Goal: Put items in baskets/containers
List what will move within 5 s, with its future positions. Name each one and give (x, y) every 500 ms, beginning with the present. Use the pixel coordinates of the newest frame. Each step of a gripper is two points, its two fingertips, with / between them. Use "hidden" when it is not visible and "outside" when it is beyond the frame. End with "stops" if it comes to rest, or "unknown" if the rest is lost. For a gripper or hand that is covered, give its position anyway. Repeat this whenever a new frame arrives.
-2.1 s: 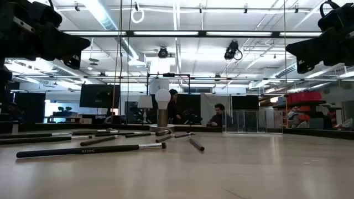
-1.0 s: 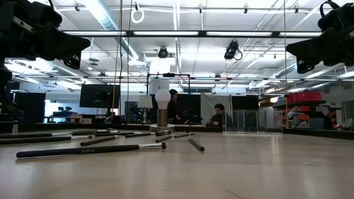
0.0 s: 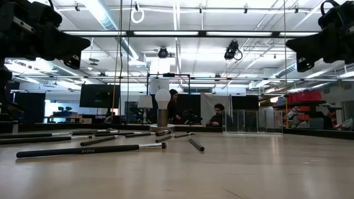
flat-top makeup brush: (185, 135) (185, 135) (185, 135) (185, 135) (185, 135) (189, 135) (196, 135) (207, 134) (223, 126) (221, 103) (224, 70)
robot's left gripper: (89, 44)/(89, 43) (89, 44)/(89, 43) (89, 43)/(89, 43) (90, 44)/(90, 44) (91, 47)/(91, 46) (92, 47)/(91, 47) (93, 47)/(93, 47) (94, 40)/(94, 40) (113, 47)/(113, 46) (162, 69)/(161, 66) (197, 31)/(191, 23)
robot's right gripper: (289, 42)/(288, 43) (279, 27)/(279, 28) (230, 64)/(232, 71) (184, 102)/(196, 107) (185, 115)/(197, 117) (185, 137)/(197, 138) (193, 149)/(197, 148) (200, 148)/(201, 148) (212, 124)/(212, 124) (198, 85)/(198, 85) (216, 29)/(216, 30)

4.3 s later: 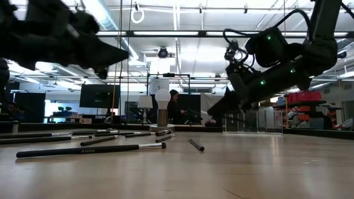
flat-top makeup brush: (220, 116) (223, 83) (227, 50) (225, 45) (219, 59) (217, 69) (216, 72) (216, 72) (223, 71) (231, 69) (240, 66)
robot's left gripper: (133, 57)/(133, 57) (187, 57)/(183, 50) (202, 12)/(194, 5) (201, 12)/(198, 10) (205, 18)/(205, 18) (209, 34)/(209, 34) (208, 41)/(208, 40) (209, 41)/(209, 40) (209, 42)/(209, 41) (204, 55)/(205, 49) (204, 55)/(205, 49)
robot's right gripper: (207, 111)/(207, 111) (212, 41)/(212, 41) (216, 27)/(216, 28) (214, 28)/(213, 28) (212, 43)/(210, 45) (216, 83)/(210, 87) (225, 71)/(220, 78) (209, 62)/(208, 66) (208, 64)/(208, 65) (232, 53)/(233, 53) (234, 59)/(235, 59)

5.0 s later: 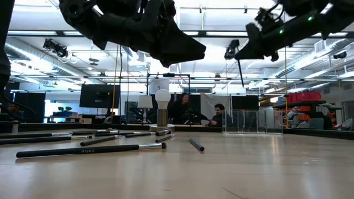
flat-top makeup brush: (240, 66) (238, 84) (236, 101) (234, 113) (230, 116) stops
round fluffy powder brush: (164, 132) (164, 132) (164, 132) (164, 132) (164, 132) (164, 132) (164, 132) (165, 132) (174, 122) (196, 82) (205, 60)
thin black makeup brush: (141, 134) (141, 134) (141, 134) (141, 134) (141, 134) (141, 134) (141, 134) (138, 134) (125, 134) (112, 134) (108, 134)
robot's left gripper: (204, 55)/(205, 49) (204, 55)/(205, 49) (204, 56)/(205, 49) (204, 56)/(205, 49) (204, 56)/(205, 50) (173, 81)/(177, 80) (164, 117)/(173, 116) (163, 134)/(171, 134) (178, 128)/(180, 128) (208, 71)/(209, 69) (210, 56)/(211, 55)
robot's right gripper: (234, 59)/(235, 59) (228, 85)/(229, 85) (229, 101)/(229, 101) (230, 108)/(232, 108) (227, 95)/(232, 97) (220, 59)/(220, 63) (228, 85)/(227, 87) (223, 79)/(222, 82) (228, 78)/(227, 82) (234, 72)/(234, 80) (207, 48)/(209, 57)

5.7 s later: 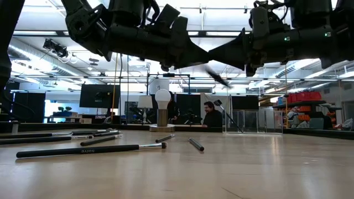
round fluffy powder brush: (216, 77) (242, 137) (244, 138) (252, 136) (258, 135) hidden hidden hidden hidden hidden (220, 53)
robot's left gripper: (209, 60)/(212, 57) (206, 70)/(212, 67) (205, 74)/(210, 71) (205, 74)/(210, 71) (204, 56)/(208, 54) (214, 26)/(212, 19) outside outside outside (226, 23)/(227, 20) (224, 32)/(225, 30)
robot's right gripper: (209, 55)/(210, 56) (219, 69)/(219, 69) (249, 119)/(242, 119) (251, 152)/(249, 151) (248, 108)/(247, 109) (241, 10)/(238, 12) outside outside (228, 3)/(224, 7) (220, 57)/(218, 64) (212, 48)/(212, 51)

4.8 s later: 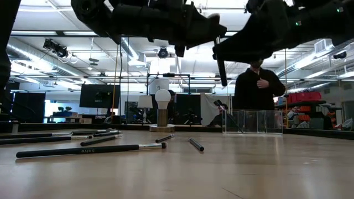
round fluffy powder brush: (219, 50) (222, 58) (240, 56) (250, 84) (250, 106) (252, 112) (251, 116) stops
robot's left gripper: (224, 32)/(225, 29) (224, 34)/(225, 30) (211, 55)/(217, 46) (212, 57)/(216, 50) (212, 57)/(216, 50) (212, 57)/(216, 50) (212, 57)/(216, 50) (211, 53)/(215, 46) (156, 72)/(160, 72) (85, 88)/(94, 91) (92, 120)/(103, 117)
robot's right gripper: (213, 50)/(213, 56) (213, 52)/(213, 53) (238, 54)/(238, 55) (248, 86)/(249, 86) (245, 106)/(246, 106) (247, 113)/(249, 113) (247, 113)/(250, 113) (241, 89)/(247, 90) (232, 71)/(233, 75) (225, 80)/(225, 84) (220, 71)/(220, 76)

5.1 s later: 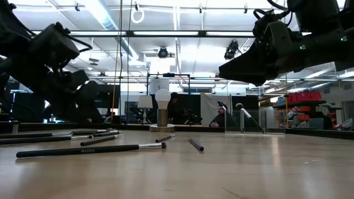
tapered makeup brush: (95, 132) (94, 132) (93, 131) (91, 131) (91, 131) (88, 130) (94, 119) (142, 72) (188, 44) (190, 30) (190, 27)
robot's left gripper: (91, 123)/(102, 119) (90, 129)/(100, 129) (89, 133)/(94, 134) (87, 137)/(88, 137) (87, 137)/(88, 137) (92, 131)/(93, 131) (101, 116)/(102, 116) (146, 71)/(147, 70) (190, 42)/(191, 41) (193, 30)/(193, 29) (194, 25)/(194, 24)
robot's right gripper: (220, 70)/(220, 76) (219, 70)/(220, 76) (220, 71)/(220, 76) (221, 71)/(221, 77) (223, 76)/(222, 81) (224, 78)/(223, 83) (224, 82)/(223, 86) (210, 79)/(211, 85) (197, 54)/(200, 63) (209, 11)/(209, 23) (205, 5)/(204, 18)

